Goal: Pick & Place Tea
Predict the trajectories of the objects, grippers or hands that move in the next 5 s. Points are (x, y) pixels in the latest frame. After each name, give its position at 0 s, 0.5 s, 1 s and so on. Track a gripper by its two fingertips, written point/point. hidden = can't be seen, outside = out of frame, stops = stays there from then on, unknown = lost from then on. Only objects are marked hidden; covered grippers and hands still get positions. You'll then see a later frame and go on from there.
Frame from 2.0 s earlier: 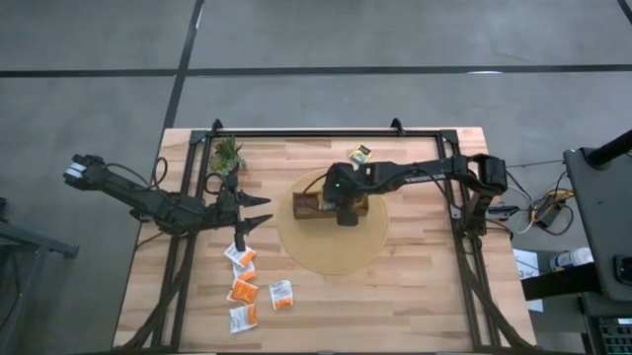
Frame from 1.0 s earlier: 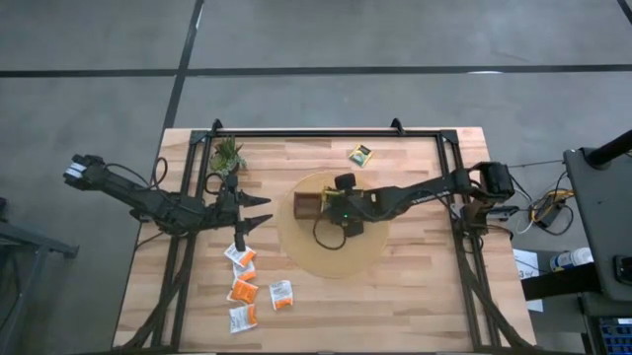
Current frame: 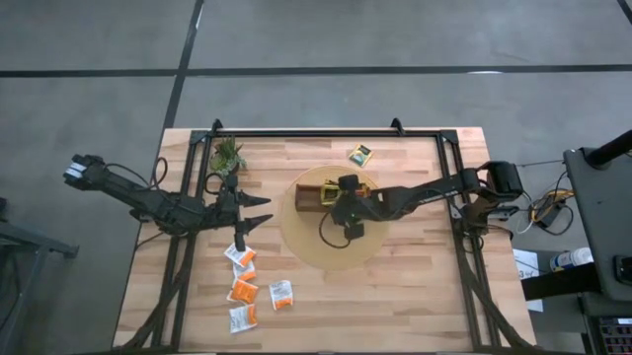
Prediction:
yellow-green tea packet: (360, 155) (360, 155) (360, 155) (360, 155) (360, 155) (360, 155) (360, 155) (359, 155) (359, 155) hidden (333, 189)
robot's left gripper: (266, 198)/(269, 211) (266, 198)/(269, 211) (268, 199)/(270, 212) (267, 197)/(270, 211) (263, 182)/(268, 194) (256, 148)/(264, 157) (260, 139)/(267, 148) (263, 142)/(269, 151) (263, 142)/(269, 151) (263, 143)/(269, 152) (265, 149)/(270, 156)
robot's right gripper: (335, 204)/(335, 204) (334, 205)/(334, 205) (334, 207)/(334, 200) (343, 197)/(345, 186) (360, 172)/(364, 163) (370, 155)/(377, 150) (360, 151)/(367, 147) (358, 157)/(366, 152) (362, 154)/(366, 151) (359, 150)/(360, 149) (346, 155)/(347, 155)

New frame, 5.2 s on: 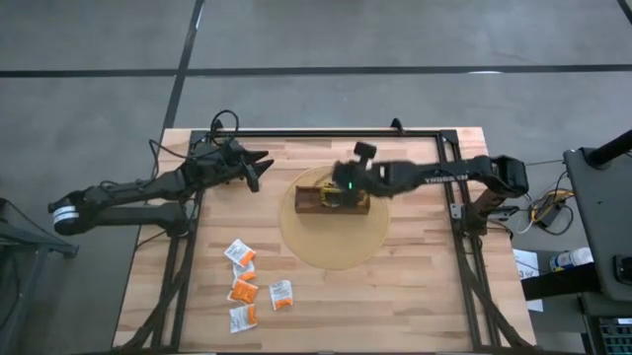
yellow-green tea packet: (333, 189) (328, 201) (329, 200) (330, 199) stops
robot's left gripper: (266, 151)/(271, 158) (270, 161)/(273, 168) (273, 173)/(275, 181) (270, 171)/(273, 179) stops
robot's right gripper: (344, 167)/(344, 167) (330, 199)/(330, 199) (330, 202)/(330, 202) (334, 191)/(334, 190) (334, 192)/(335, 192) (335, 193)/(335, 193) (328, 197)/(328, 197) (332, 193)/(332, 193) stops

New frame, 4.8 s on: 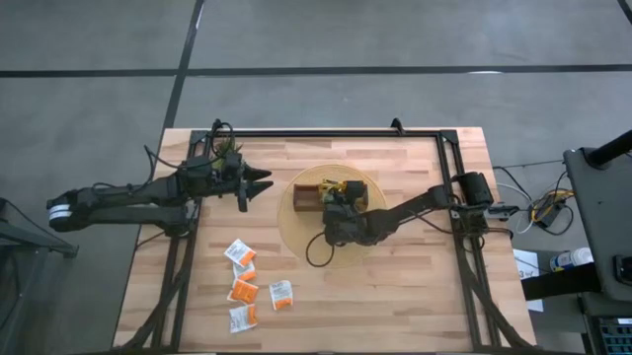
robot's right gripper: (334, 192)/(335, 192) (333, 195)/(335, 191) (331, 200)/(333, 192) (330, 200)/(333, 191) (327, 203)/(330, 194) (326, 202)/(329, 193) (320, 203)/(322, 195) (320, 200)/(320, 199) (320, 206)/(320, 206) (328, 204)/(328, 204) (322, 204)/(322, 204)

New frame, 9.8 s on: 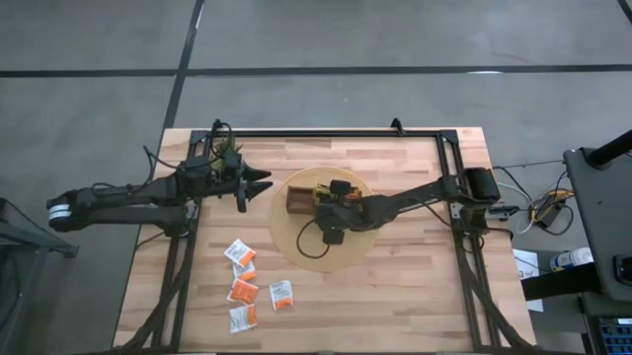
robot's left gripper: (268, 171)/(270, 180) (268, 172)/(270, 180) (268, 172)/(270, 180) (268, 172)/(270, 180) (268, 172)/(270, 180) (268, 172)/(270, 180) (268, 172)/(270, 180) (268, 172)/(270, 180) (269, 178)/(270, 186) (270, 203)/(269, 214) (259, 218)/(261, 228)
robot's right gripper: (322, 207)/(322, 207) (329, 210)/(329, 210) (351, 209)/(351, 208) (370, 207)/(370, 207) (377, 212)/(377, 212) (395, 206)/(395, 206) (406, 205)/(406, 205) (401, 211)/(401, 211) stops

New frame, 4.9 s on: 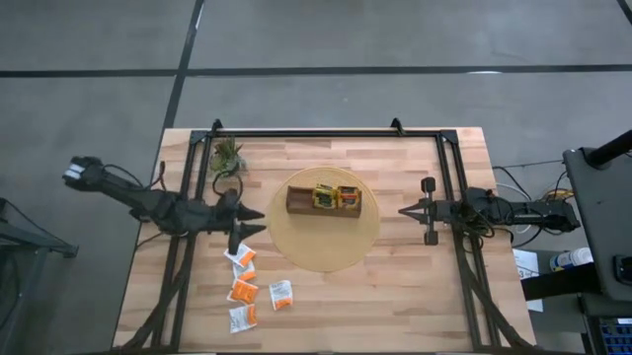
white and orange tea packet: (240, 252) (240, 252) (240, 252) (240, 252) (240, 252) (240, 252) (240, 252) (242, 252) (243, 251) (245, 250) (252, 245)
robot's left gripper: (262, 213)/(263, 224) (254, 237)/(256, 246) (251, 249)/(256, 255) (244, 251)/(252, 258) (228, 251)/(237, 256) (225, 251)/(235, 255) (226, 252)/(235, 256) (227, 253)/(236, 257) (231, 255)/(233, 256) (233, 254)/(233, 254) (248, 248)/(249, 248)

